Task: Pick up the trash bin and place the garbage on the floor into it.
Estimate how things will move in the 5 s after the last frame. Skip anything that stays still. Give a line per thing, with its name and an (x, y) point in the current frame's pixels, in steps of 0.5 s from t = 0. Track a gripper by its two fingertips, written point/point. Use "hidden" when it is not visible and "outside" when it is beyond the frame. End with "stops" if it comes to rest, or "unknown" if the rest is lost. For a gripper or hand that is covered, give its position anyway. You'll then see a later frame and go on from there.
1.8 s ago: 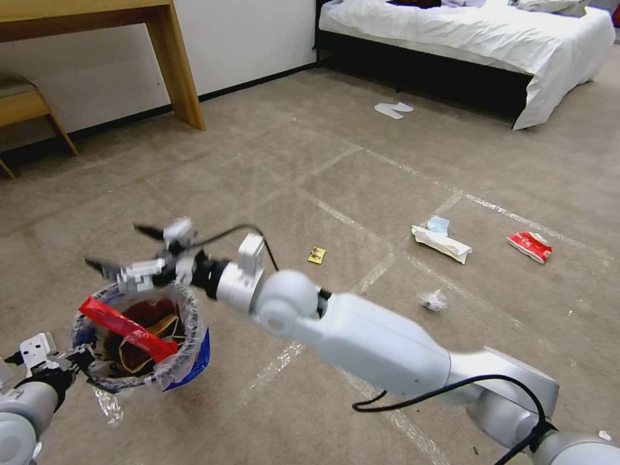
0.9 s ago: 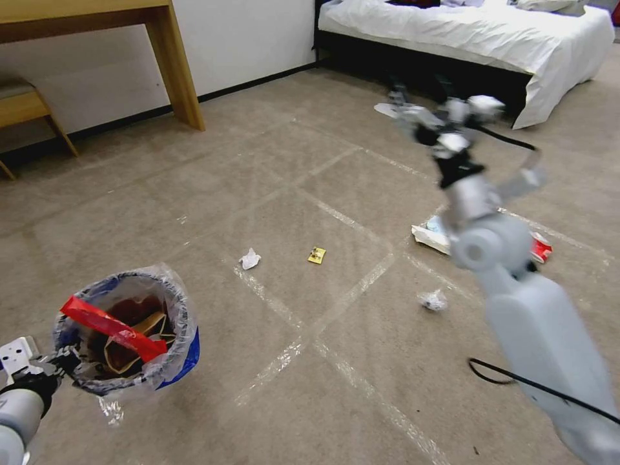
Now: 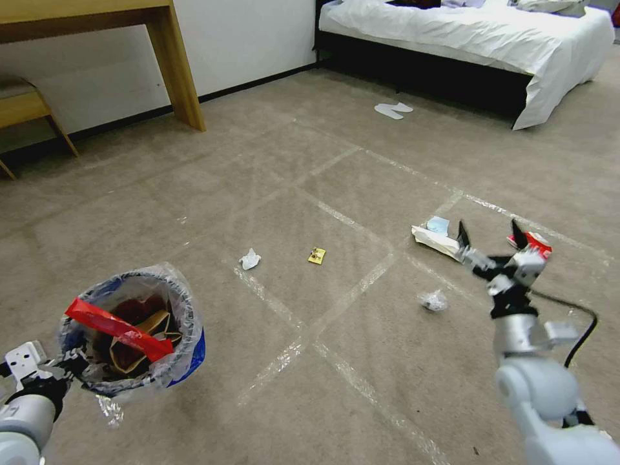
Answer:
crumpled clear plastic wrap: (433, 301) (433, 301) (435, 308) (448, 339) (452, 351) (456, 361) (456, 362) (456, 362) (456, 362) hidden hidden
small yellow packet: (317, 256) (317, 256) (317, 262) (319, 284) (319, 292) (319, 299) stops
robot's right gripper: (516, 221)/(464, 222) (515, 235)/(460, 236) (508, 238)/(455, 238) (505, 240)/(451, 240) (501, 241)/(449, 241) (501, 243)/(449, 242) (500, 241)/(447, 240) (512, 233)/(460, 231) (538, 268)/(488, 255) (513, 377)/(470, 362) (482, 379)/(444, 368)

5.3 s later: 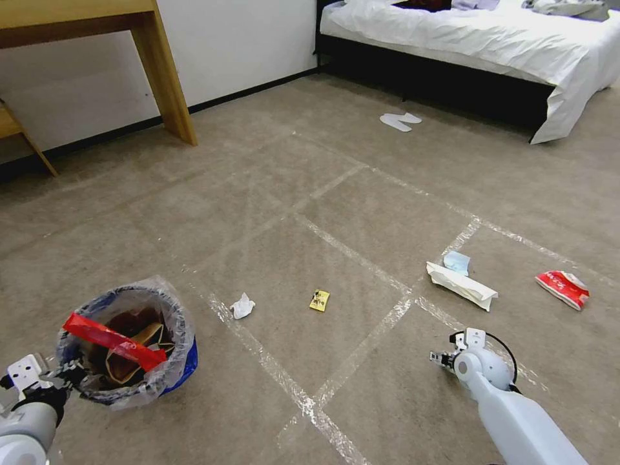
blue trash bin with plastic liner: (127, 343) (126, 345) (124, 346) (125, 346) (129, 343) (144, 336) (160, 329) stops
crumpled clear plastic wrap: hidden hidden hidden hidden (410, 268) (294, 240) (178, 211) (133, 271) (148, 288) (146, 296) (140, 303)
robot's left gripper: (80, 356)/(80, 356) (78, 359)/(78, 358) (77, 360)/(77, 360) (78, 360)/(78, 360) (79, 355)/(80, 355) (105, 338)/(105, 337) (113, 338)/(114, 338) (114, 338)/(114, 338) (112, 335)/(112, 335) stops
robot's right gripper: (473, 364)/(436, 355) (473, 365)/(437, 356) (461, 365)/(441, 360) (457, 345)/(457, 345) (413, 251)/(413, 251) (318, 173)/(318, 173) (174, 223)/(174, 223) (128, 282)/(128, 282) (147, 299)/(147, 299) (149, 309)/(149, 310) (138, 319)/(138, 319)

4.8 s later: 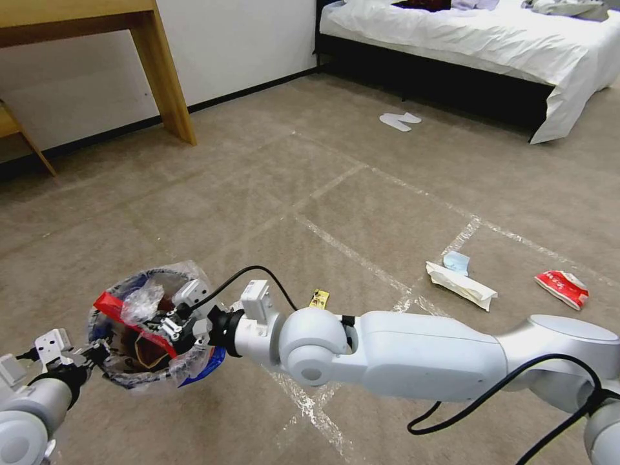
blue trash bin with plastic liner: (156, 327) (155, 327) (154, 327) (153, 328) (152, 329) (151, 329) (149, 330) (147, 330) (144, 329) (135, 329) (132, 328)
crumpled clear plastic wrap: (142, 302) (136, 305) (149, 308) (164, 313) (170, 316) (170, 318) (170, 320) (169, 321) (165, 320) (156, 319) (153, 318)
robot's left gripper: (111, 335)/(111, 335) (110, 336)/(110, 336) (109, 337)/(110, 337) (108, 338)/(108, 337) (107, 339)/(108, 339) (106, 340)/(106, 339) (104, 339)/(105, 339) (101, 340)/(102, 340) (98, 339)/(98, 339) (84, 341)/(84, 341) (78, 342)/(79, 342)
robot's right gripper: (142, 317)/(142, 317) (145, 314)/(132, 326) (157, 301)/(121, 337) (162, 295)/(118, 339) (159, 290)/(115, 334) (153, 283)/(106, 325) (144, 276)/(94, 317) (140, 215)/(82, 244) (214, 131)/(168, 135) (447, 109)/(402, 108) (542, 178)/(484, 176)

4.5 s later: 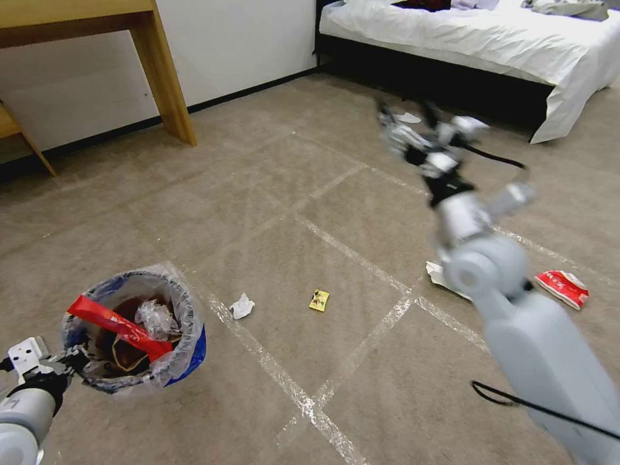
small yellow packet: (320, 300) (319, 301) (319, 302) (319, 305) (320, 313) (320, 319) (321, 328) (321, 338) (322, 344) stops
robot's right gripper: (447, 109)/(402, 108) (542, 178)/(484, 176) (519, 220)/(463, 220) (506, 221)/(452, 221) (492, 226)/(441, 226) (489, 227)/(438, 227) (486, 227)/(436, 228) (486, 226)/(436, 228) (475, 222)/(426, 225) (400, 270)/(361, 266) (372, 333)/(336, 332)

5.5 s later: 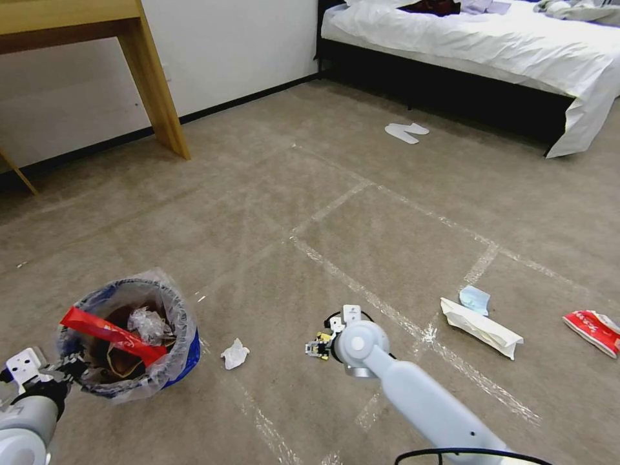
blue trash bin with plastic liner: (128, 337) (125, 339) (123, 340) (122, 341) (122, 341) (123, 341) (124, 339) (126, 340) (127, 338) (140, 333) (137, 334)
small yellow packet: (322, 346) (322, 346) (322, 346) (322, 346) (322, 346) (322, 346) (321, 346) hidden (327, 319) (271, 229) (169, 294)
robot's left gripper: (81, 350)/(81, 349) (76, 353)/(76, 353) (74, 354)/(75, 354) (74, 354)/(75, 354) (74, 354)/(75, 353) (75, 353)/(75, 353) (77, 353)/(77, 352) (79, 354)/(79, 353) (79, 352)/(79, 352) (94, 345)/(95, 344) (92, 345)/(93, 345)
robot's right gripper: (344, 349)/(310, 347) (338, 348)/(305, 346) (342, 347)/(311, 345) (340, 346)/(313, 345) (335, 345)/(309, 345) (331, 342)/(310, 342) (328, 343)/(316, 343) (322, 344)/(322, 344) (327, 326)/(327, 326) (274, 232)/(274, 232) (160, 279)/(160, 279)

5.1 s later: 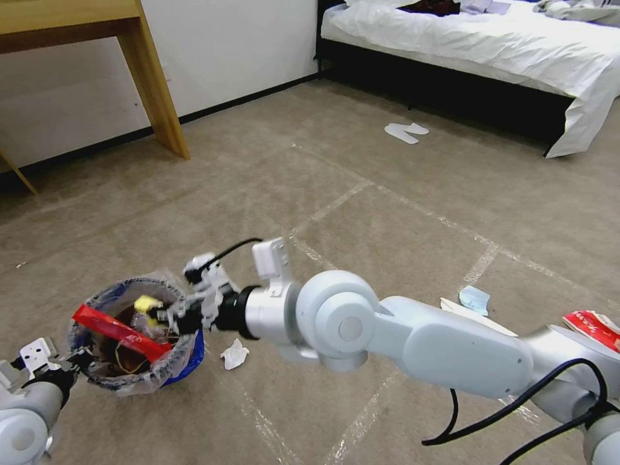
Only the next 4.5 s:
crumpled clear plastic wrap: (151, 323) (143, 323) (141, 322) (139, 321) (143, 319) hidden hidden hidden (139, 317) (134, 317)
small yellow packet: (148, 307) (138, 349) (131, 366) (124, 384) (130, 353) (129, 321) (133, 314) (134, 313) (151, 331) (153, 336)
robot's left gripper: (91, 344)/(91, 344) (89, 344)/(89, 344) (87, 345)/(88, 344) (85, 344)/(86, 344) (87, 343)/(88, 342) (86, 340)/(86, 340) (85, 340)/(86, 340) (85, 340)/(86, 340) (84, 341)/(85, 340) (78, 342)/(79, 342)
robot's right gripper: (153, 306)/(153, 306) (144, 349)/(144, 349) (135, 374)/(134, 374) (132, 384)/(132, 384) (135, 362)/(135, 362) (136, 321)/(136, 322) (138, 314)/(138, 314) (146, 308)/(129, 321) (152, 296)/(112, 327) (164, 238)/(114, 261)

